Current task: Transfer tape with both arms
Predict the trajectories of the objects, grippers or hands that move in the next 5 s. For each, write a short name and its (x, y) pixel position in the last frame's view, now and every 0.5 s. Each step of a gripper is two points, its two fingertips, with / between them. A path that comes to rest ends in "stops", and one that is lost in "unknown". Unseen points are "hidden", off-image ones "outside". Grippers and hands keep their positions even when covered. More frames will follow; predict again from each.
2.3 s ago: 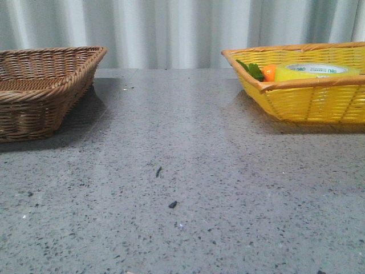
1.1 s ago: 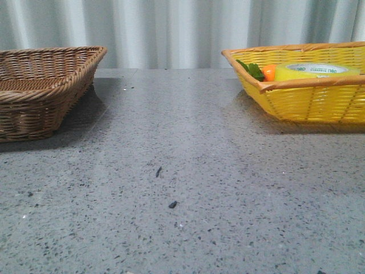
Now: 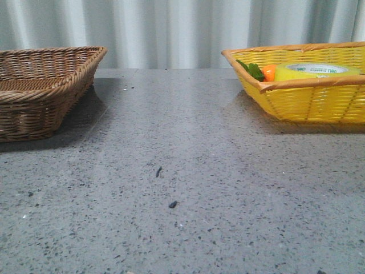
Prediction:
yellow tape roll: (317, 85) (317, 85) (317, 85) (317, 85) (317, 85) (320, 83) hidden (183, 62) (188, 79) (196, 93) (197, 93)
right gripper: outside outside outside outside (282, 34)/(318, 33) (286, 62)/(309, 56) outside (151, 55)/(165, 48) (134, 42)/(168, 39) outside outside

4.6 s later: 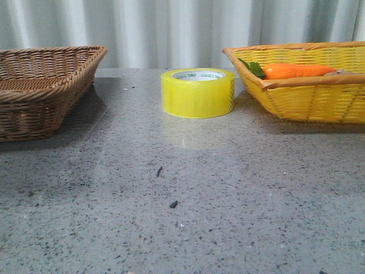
yellow tape roll: (197, 93) (197, 93) (197, 93) (197, 93) (197, 93) (178, 59) (154, 17) (118, 17) (74, 46) (29, 75) (11, 86)
left gripper: outside outside (138, 48)/(167, 38) (147, 66)/(177, 57) (155, 84)/(187, 76) outside outside outside outside outside outside

